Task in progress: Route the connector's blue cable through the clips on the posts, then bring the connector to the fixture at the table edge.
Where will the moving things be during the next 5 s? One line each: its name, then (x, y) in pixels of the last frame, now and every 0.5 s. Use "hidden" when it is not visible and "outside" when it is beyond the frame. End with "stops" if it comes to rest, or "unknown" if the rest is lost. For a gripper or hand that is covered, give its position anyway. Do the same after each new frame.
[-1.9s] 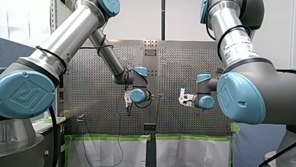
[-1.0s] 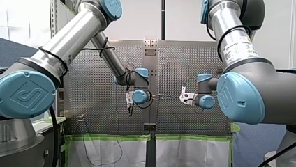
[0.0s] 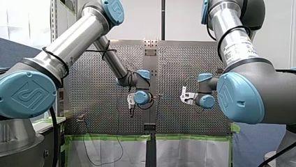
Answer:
robot's left gripper: (150, 98) (149, 96) (149, 95) (148, 93) (148, 92) (147, 92) (149, 93) (152, 96) (155, 97) (158, 96) (160, 96)

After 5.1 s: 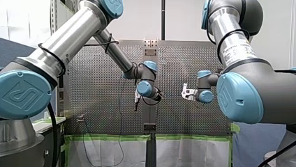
robot's left gripper: (160, 96) (160, 96) (158, 93) (153, 85) (149, 77) (146, 70) (140, 66) (134, 66) (128, 89) stops

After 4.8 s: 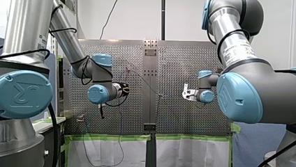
blue cable with connector: (120, 112) (119, 107) (120, 101) (121, 96) (122, 94) (123, 91) (123, 91) stops
robot's right gripper: (192, 95) (199, 87) (202, 75) (211, 62) (220, 62) (217, 69) (217, 69) (223, 69) stops

